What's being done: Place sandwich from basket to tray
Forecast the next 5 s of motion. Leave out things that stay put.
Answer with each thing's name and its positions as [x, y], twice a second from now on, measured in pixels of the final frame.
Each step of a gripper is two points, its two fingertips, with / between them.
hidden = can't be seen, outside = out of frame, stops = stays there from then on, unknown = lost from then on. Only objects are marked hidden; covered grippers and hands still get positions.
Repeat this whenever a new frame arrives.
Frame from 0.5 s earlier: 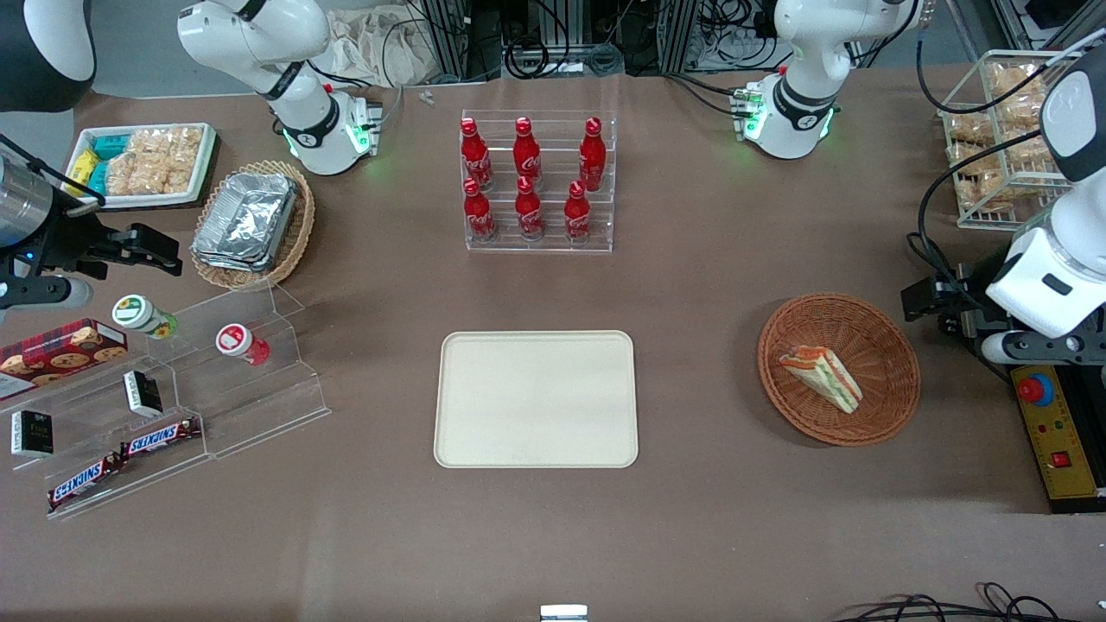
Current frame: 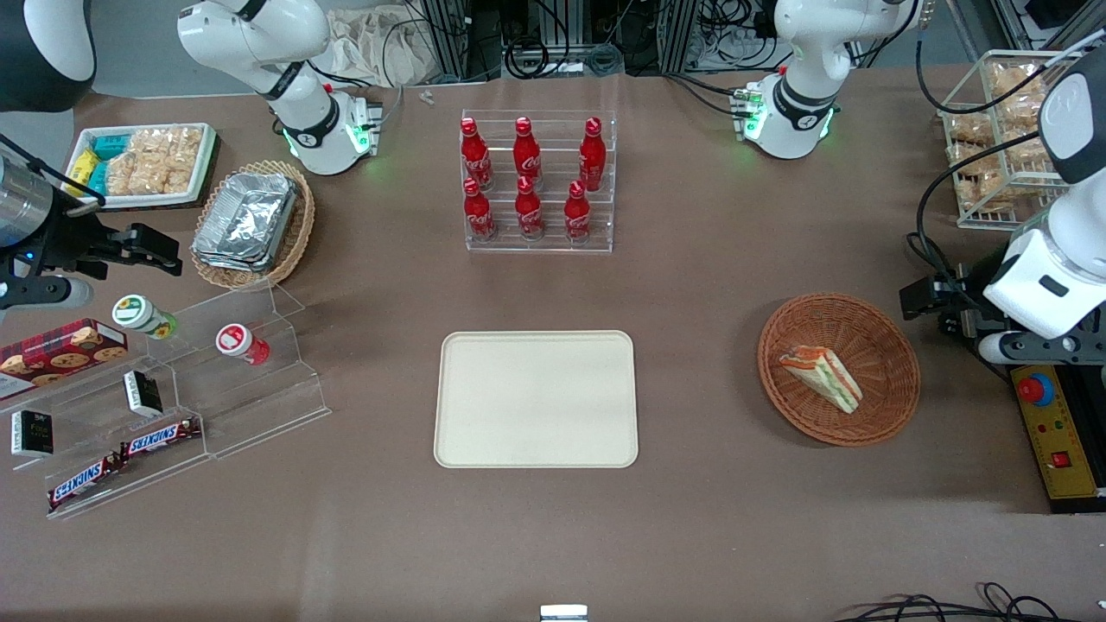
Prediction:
wrapped triangular sandwich: [824, 377] [824, 377] [824, 377] [824, 377] [823, 377] [828, 368] [846, 341] [797, 331] [707, 355] [648, 377] [610, 394]
gripper: [906, 322]/[976, 322] [878, 326]/[942, 325] [841, 373]/[891, 356] [822, 407]/[854, 374] [815, 402]/[845, 370] [820, 389]/[832, 375] [852, 353]/[862, 343] [812, 339]/[820, 333] [689, 342]/[699, 341] [624, 371]/[633, 371] [601, 388]/[609, 390]

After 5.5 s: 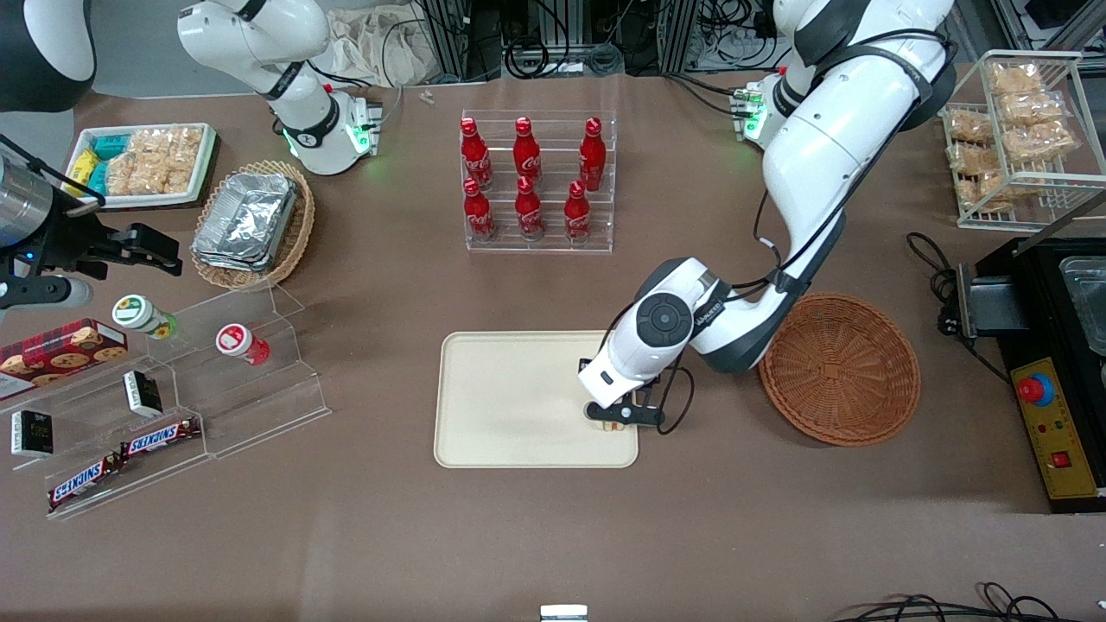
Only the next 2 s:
gripper: [596, 387]/[620, 389] [631, 339]/[685, 341] [780, 282]/[848, 283] [847, 290]/[918, 286] [909, 286]/[981, 280]

